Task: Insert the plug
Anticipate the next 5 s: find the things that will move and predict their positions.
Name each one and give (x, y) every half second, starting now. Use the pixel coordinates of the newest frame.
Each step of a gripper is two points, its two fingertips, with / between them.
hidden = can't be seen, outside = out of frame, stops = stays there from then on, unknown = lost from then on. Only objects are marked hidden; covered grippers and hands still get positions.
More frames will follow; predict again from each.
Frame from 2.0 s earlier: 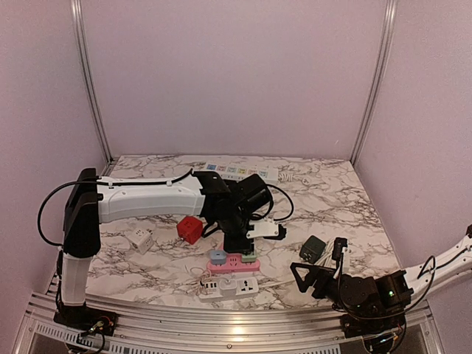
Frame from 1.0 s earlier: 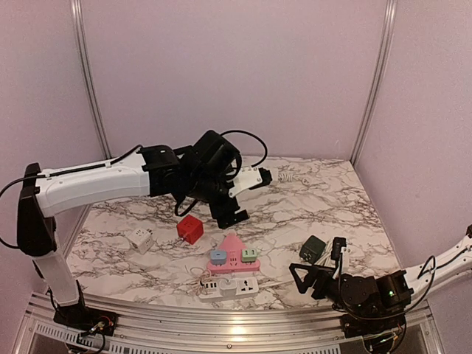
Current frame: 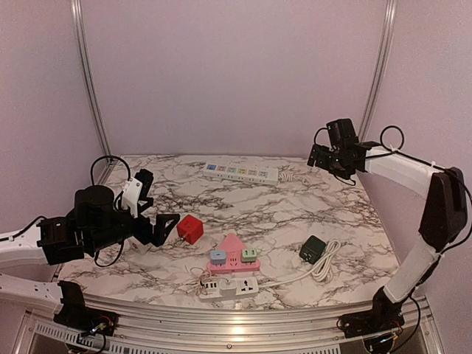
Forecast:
long white power strip with coloured sockets: (241, 173) (241, 173) (241, 173) (241, 173) (241, 173) (245, 176) (257, 181) (263, 183) (263, 183) (252, 186) (236, 197)
robot's left gripper: (153, 201)/(179, 217) (155, 219)/(179, 235) (154, 215)/(178, 231) (152, 213)/(176, 227) (153, 218)/(176, 232) (152, 217)/(175, 230) (151, 218)/(172, 230) (156, 223)/(178, 237) stops
robot's right gripper: (312, 159)/(337, 168) (300, 160)/(315, 169) (298, 172)/(310, 180) (303, 180)/(314, 186) (302, 177)/(308, 179) (308, 186)/(309, 187) (323, 203)/(325, 203) (303, 165)/(318, 171) (275, 174)/(288, 179) (254, 182)/(266, 184) (234, 200)/(245, 196)

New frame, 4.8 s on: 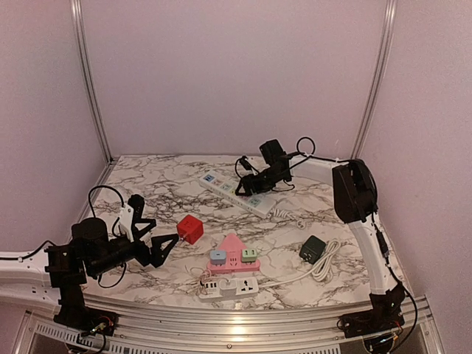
long white power strip with coloured sockets: (237, 194) (232, 203) (232, 209) (231, 212) (234, 212) (238, 212) (243, 215) (242, 215) (234, 219) (226, 222) (226, 223)
red cube plug adapter: (190, 229) (190, 229) (190, 229) (190, 229) (190, 229) (190, 229) (184, 226) (165, 215) (164, 214) stops
dark green cube adapter: (313, 249) (313, 249) (313, 249) (314, 250) (315, 251) (317, 253) (320, 256) stops
robot's left gripper: (155, 222)/(178, 237) (156, 224)/(178, 239) (158, 226)/(179, 241) (159, 220)/(184, 234) (173, 206)/(200, 219) (178, 213)/(202, 227) (172, 219)/(192, 230) (151, 211)/(170, 218) (142, 200)/(168, 206) (158, 180)/(184, 186) (176, 183)/(200, 190)
robot's right gripper: (237, 195)/(249, 192) (232, 209)/(243, 201) (234, 217)/(245, 207) (234, 222)/(244, 208) (237, 223)/(246, 208) (244, 225)/(255, 208) (249, 230)/(260, 212) (245, 227)/(257, 210) (232, 225)/(241, 209) (234, 237)/(244, 214) (258, 231)/(275, 208)

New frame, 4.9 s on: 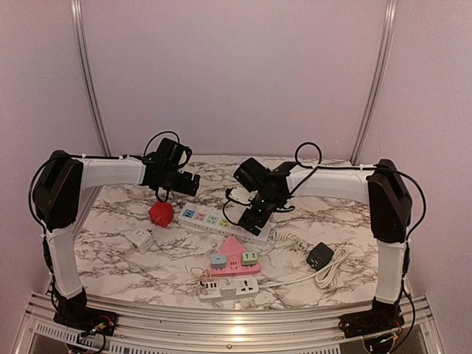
robot's left gripper: (173, 180)/(197, 187) (182, 188)/(205, 196) (191, 195)/(210, 203) (190, 197)/(212, 205) (165, 193)/(190, 200) (149, 206)/(175, 212) (150, 193)/(177, 196) (145, 178)/(173, 180) (134, 216)/(161, 222) (146, 198)/(172, 202) (150, 203)/(175, 207)
robot's right gripper: (248, 229)/(263, 205) (279, 241)/(299, 222) (290, 224)/(313, 211) (295, 216)/(319, 204) (286, 216)/(314, 208) (281, 214)/(308, 211) (270, 210)/(295, 205) (273, 212)/(297, 204) (282, 225)/(306, 220) (277, 218)/(302, 214) (279, 222)/(304, 218)

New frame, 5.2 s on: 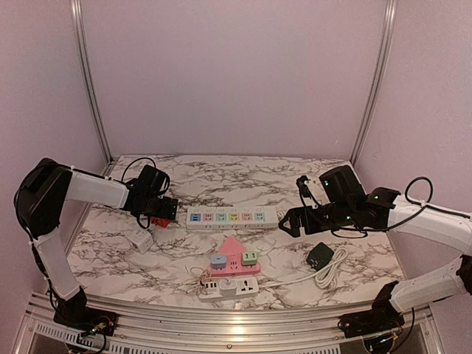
red cube plug adapter: (162, 213) (163, 213) (166, 207) (188, 209) (209, 220) (225, 232) (232, 237) (235, 238) (234, 236) (235, 227) (248, 217)
robot's left gripper: (151, 206)/(174, 210) (158, 207)/(173, 209) (159, 193)/(175, 194) (180, 191)/(193, 197) (215, 204)/(224, 221) (233, 219)/(239, 241) (241, 221)/(246, 244) (244, 222)/(249, 245) (244, 220)/(249, 243) (222, 204)/(240, 233) (179, 197)/(203, 214)
robot's right gripper: (280, 225)/(304, 221) (280, 226)/(305, 221) (278, 228)/(302, 223) (271, 222)/(292, 218) (260, 213)/(276, 214) (250, 215)/(264, 219) (239, 226)/(254, 229) (232, 230)/(246, 234) (232, 233)/(237, 236) (233, 224)/(241, 227) (251, 218)/(263, 220)

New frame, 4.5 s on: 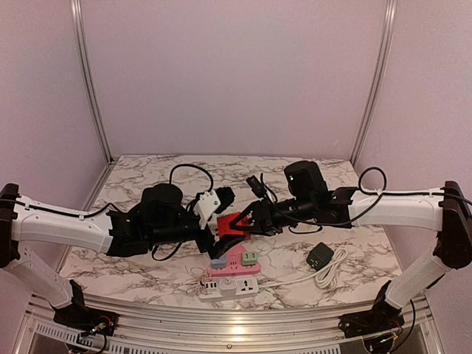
red cube plug adapter: (234, 228) (247, 217) (260, 206) (273, 196) (251, 201) (242, 205) (242, 207) (242, 209) stops
robot's left gripper: (226, 205)/(243, 235) (180, 196)/(205, 214) (164, 200)/(189, 214) (168, 212)/(193, 226) (150, 227)/(173, 237) (131, 238)/(152, 243) (129, 243)/(153, 248) (129, 246)/(154, 251) (125, 246)/(151, 251) (123, 240)/(148, 245) (130, 242)/(154, 251)
robot's right gripper: (232, 226)/(240, 229) (250, 219)/(262, 221) (260, 200)/(274, 203) (266, 192)/(282, 194) (239, 191)/(255, 192) (232, 203)/(248, 204) (234, 205)/(249, 204) (234, 207)/(249, 207) stops

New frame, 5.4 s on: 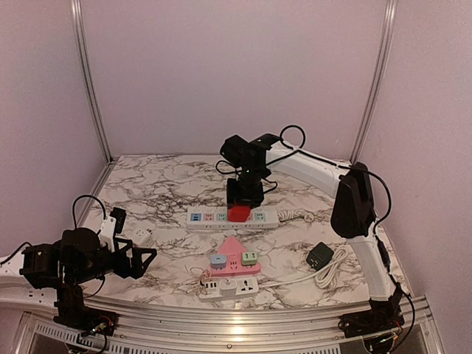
long white power strip with coloured sockets: (232, 218) (232, 218) (243, 220) (246, 221) (249, 221) (251, 222) stops
red cube plug adapter: (239, 210) (238, 212) (248, 215) (251, 215) (253, 216) stops
robot's right gripper: (231, 207)/(247, 209) (231, 209)/(246, 211) (242, 212)/(258, 213) (249, 216)/(264, 217) (248, 218)/(264, 218) (248, 218)/(264, 218) (248, 218)/(264, 218) (249, 216)/(264, 216) (248, 215)/(264, 215) stops

